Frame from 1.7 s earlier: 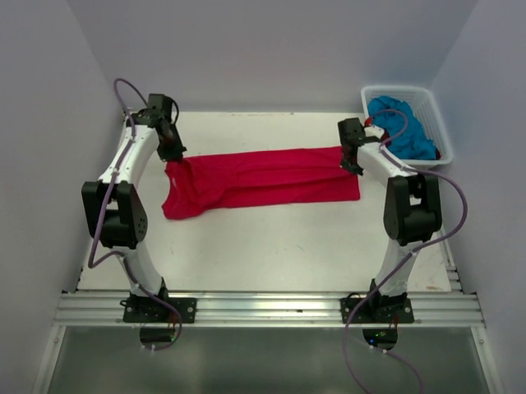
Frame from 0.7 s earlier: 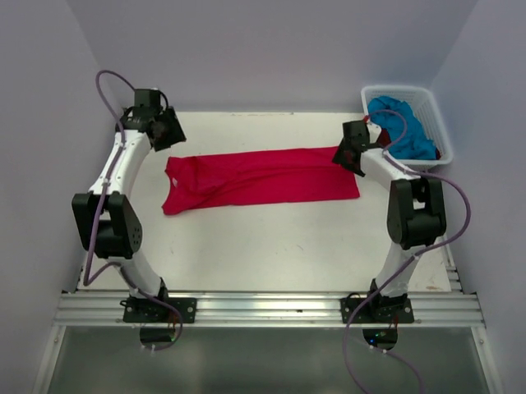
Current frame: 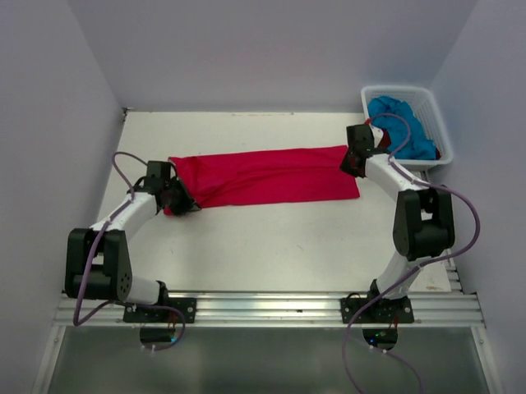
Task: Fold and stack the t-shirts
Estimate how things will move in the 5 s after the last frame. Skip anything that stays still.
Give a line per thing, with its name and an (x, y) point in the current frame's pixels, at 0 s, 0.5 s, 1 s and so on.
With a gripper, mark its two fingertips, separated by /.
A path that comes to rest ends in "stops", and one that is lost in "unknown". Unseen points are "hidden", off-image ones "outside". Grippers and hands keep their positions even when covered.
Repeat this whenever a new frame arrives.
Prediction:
red t-shirt: (259, 178) (259, 178) (259, 178) (257, 178) (255, 177) (253, 177) (253, 177) (249, 188) (244, 200) (255, 197) (256, 198)
robot's left gripper: (199, 207)/(199, 207) (168, 188)/(179, 182) (168, 199)/(178, 196) (168, 188)/(168, 188) (160, 190)/(162, 190) (154, 173)/(160, 170) (188, 210)/(188, 210) (187, 175)/(187, 175) (182, 179)/(182, 179) (193, 161)/(193, 161) (194, 165)/(194, 165)
robot's right gripper: (348, 171)/(348, 171) (344, 179)/(344, 179) (343, 180)/(343, 180) (342, 180)/(342, 180) (342, 180)/(342, 180) (341, 181)/(341, 181) (334, 187)/(334, 187) (319, 217)/(319, 217) (319, 257)/(319, 257) (304, 285)/(304, 285) (304, 208)/(304, 208)

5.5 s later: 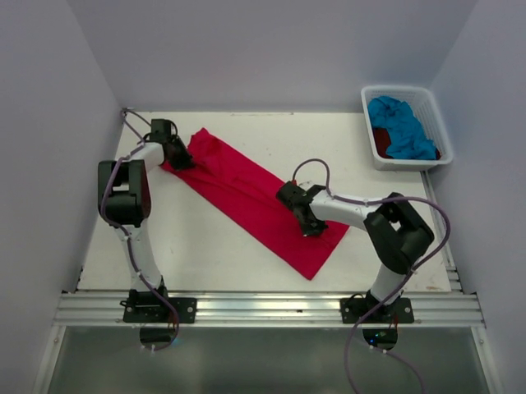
red t-shirt: (257, 200) (252, 213) (247, 221) (247, 221) (247, 221) (247, 221) (247, 221) (247, 221) (248, 223) stops
robot's left gripper: (195, 165)/(195, 165) (212, 151)/(212, 151) (233, 150)/(233, 150) (203, 104)/(219, 99) (183, 163)/(200, 157) (183, 181)/(200, 176) (184, 191)/(200, 186) (185, 194)/(200, 189) (187, 194)/(201, 190) (188, 193)/(202, 189) (190, 190)/(203, 186)
robot's right gripper: (317, 234)/(317, 234) (277, 273)/(277, 273) (254, 292)/(254, 292) (225, 204)/(236, 198) (252, 141)/(266, 140) (240, 153)/(248, 155) (240, 159)/(246, 162) (240, 160)/(240, 160) (246, 172)/(246, 172) (250, 169)/(250, 169) (248, 158)/(259, 156)

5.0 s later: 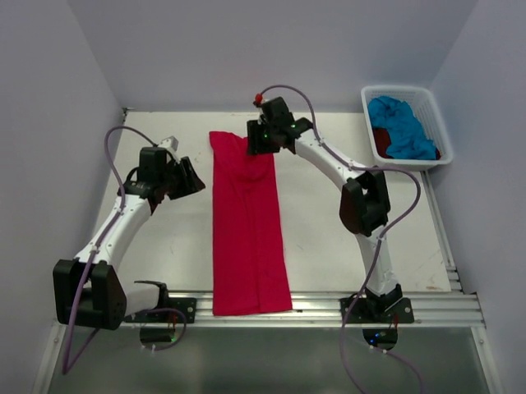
robot's left gripper: (191, 189)/(204, 185) (196, 185)/(209, 181) (225, 138)/(238, 140) (238, 155)/(247, 160) (248, 143)/(258, 150) (250, 150)/(255, 154) (256, 154)/(256, 154) (268, 145)/(269, 145) (257, 139)/(273, 146) (250, 151)/(255, 153) (254, 157)/(255, 157)
robot's right gripper: (248, 153)/(259, 152) (253, 147)/(263, 148) (282, 164)/(294, 163) (296, 174)/(309, 172) (298, 178)/(310, 176) stops

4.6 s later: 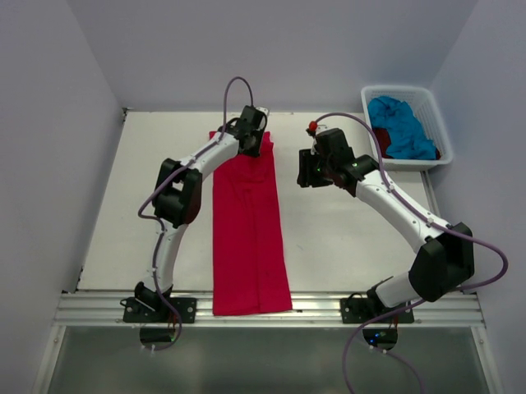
robot's left gripper: (251, 153)/(255, 154) (256, 158)/(256, 158) (264, 160)/(272, 162) (248, 161)/(262, 164) (254, 175)/(261, 178) (256, 179)/(257, 180) (254, 174)/(256, 175) (255, 180)/(258, 181) (253, 146)/(253, 146) (257, 161)/(257, 161) (267, 166)/(267, 166)

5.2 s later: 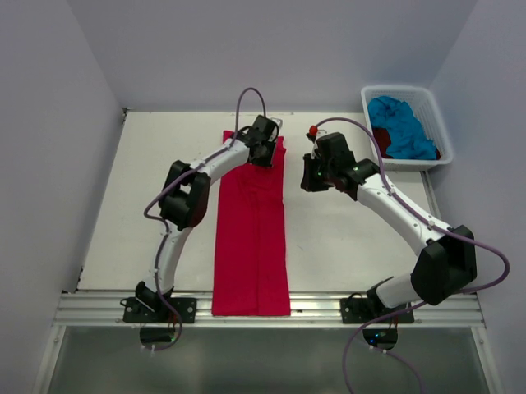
red t-shirt: (251, 227) (251, 227) (254, 224) (260, 208) (261, 202) stops
robot's left gripper: (267, 166)/(267, 166) (267, 169)/(267, 169) (273, 167)/(273, 167) (273, 150)/(273, 150) (262, 133)/(277, 137) (236, 152)/(256, 156) (224, 249)/(240, 250) (220, 281)/(235, 277) (227, 280)/(240, 276) (229, 283)/(240, 279) (232, 284)/(233, 284)
robot's right gripper: (302, 185)/(304, 185) (302, 185)/(304, 185) (302, 185)/(304, 185) (303, 187)/(305, 186) (302, 196)/(304, 196) (293, 198)/(302, 197) (289, 239)/(306, 239) (293, 259)/(308, 262) (299, 266)/(312, 271) (297, 269)/(307, 274) (300, 278)/(300, 278)

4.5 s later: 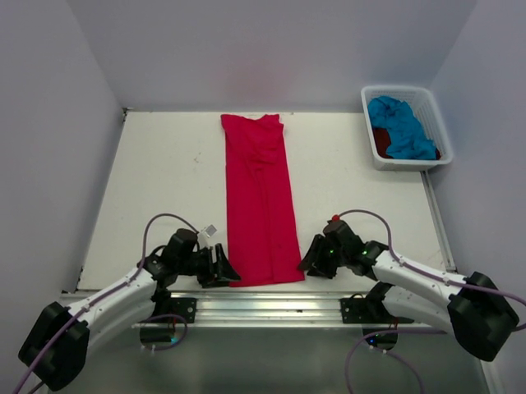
red t-shirt: (261, 202) (261, 201) (261, 200) (259, 183) (258, 177) stops
robot's left gripper: (228, 283)/(239, 278) (233, 284)/(233, 284) (235, 270)/(235, 270) (243, 227)/(243, 227) (235, 209)/(235, 209) (215, 179)/(239, 174) (214, 144)/(231, 141) (224, 219)/(247, 220) (216, 233)/(239, 233) (223, 226)/(241, 224) (226, 228)/(237, 226)
robot's right gripper: (298, 268)/(307, 273) (300, 278)/(300, 278) (295, 266)/(295, 266) (282, 227)/(282, 227) (286, 198)/(286, 198) (268, 160)/(287, 161) (284, 164)/(302, 164) (291, 203)/(310, 202) (286, 222)/(304, 223) (277, 220)/(293, 223) (280, 220)/(294, 223)

